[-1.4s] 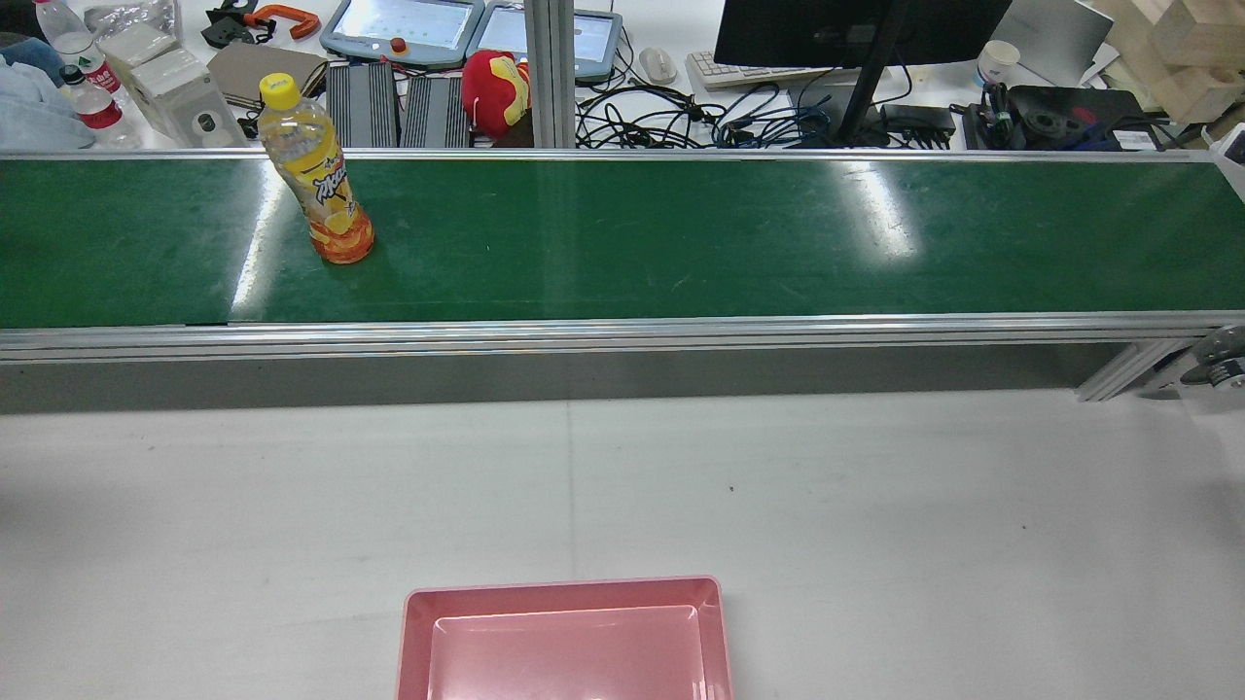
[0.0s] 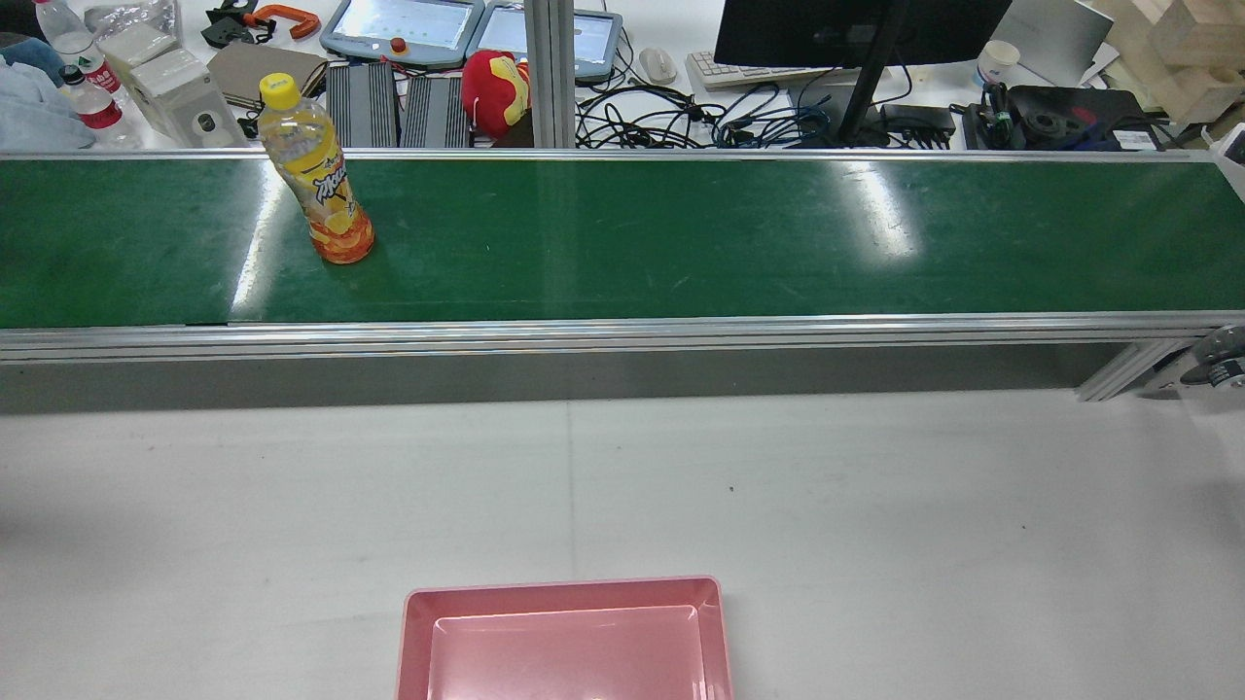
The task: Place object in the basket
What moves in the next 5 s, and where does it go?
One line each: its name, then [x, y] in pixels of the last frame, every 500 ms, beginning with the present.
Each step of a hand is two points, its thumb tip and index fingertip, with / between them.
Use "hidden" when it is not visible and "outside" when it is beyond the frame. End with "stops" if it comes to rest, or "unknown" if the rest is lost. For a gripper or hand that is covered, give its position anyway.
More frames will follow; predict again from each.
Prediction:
yellow-capped drink bottle: [317, 173] [317, 173] [317, 173] [317, 173] [317, 173] [318, 173] [313, 175] [304, 181] [366, 190] [459, 316] [563, 549]
five-fingered robot hand: outside [22, 226]/[52, 64] [110, 229]/[129, 55] [185, 234]/[186, 71] [261, 222]/[263, 69] [313, 220]/[322, 66] [334, 228]/[349, 105] [325, 196]/[345, 162] [390, 210]/[411, 172] [482, 355]/[510, 309] [588, 608]/[630, 542]

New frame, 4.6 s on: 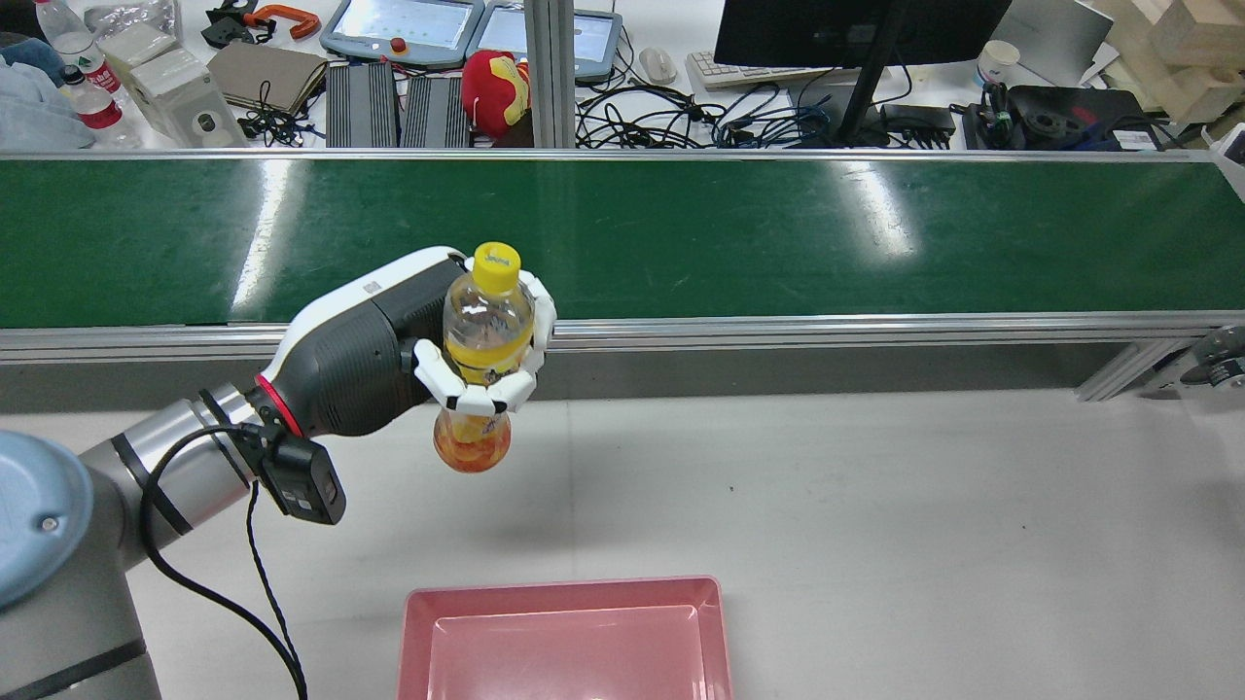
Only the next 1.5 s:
yellow-capped drink bottle: [484, 358] [589, 612] [572, 632] [555, 652]
five-fingered robot hand: [508, 402]/[537, 354] [615, 677]/[661, 605] [582, 687]/[654, 581] [549, 697]/[646, 556]

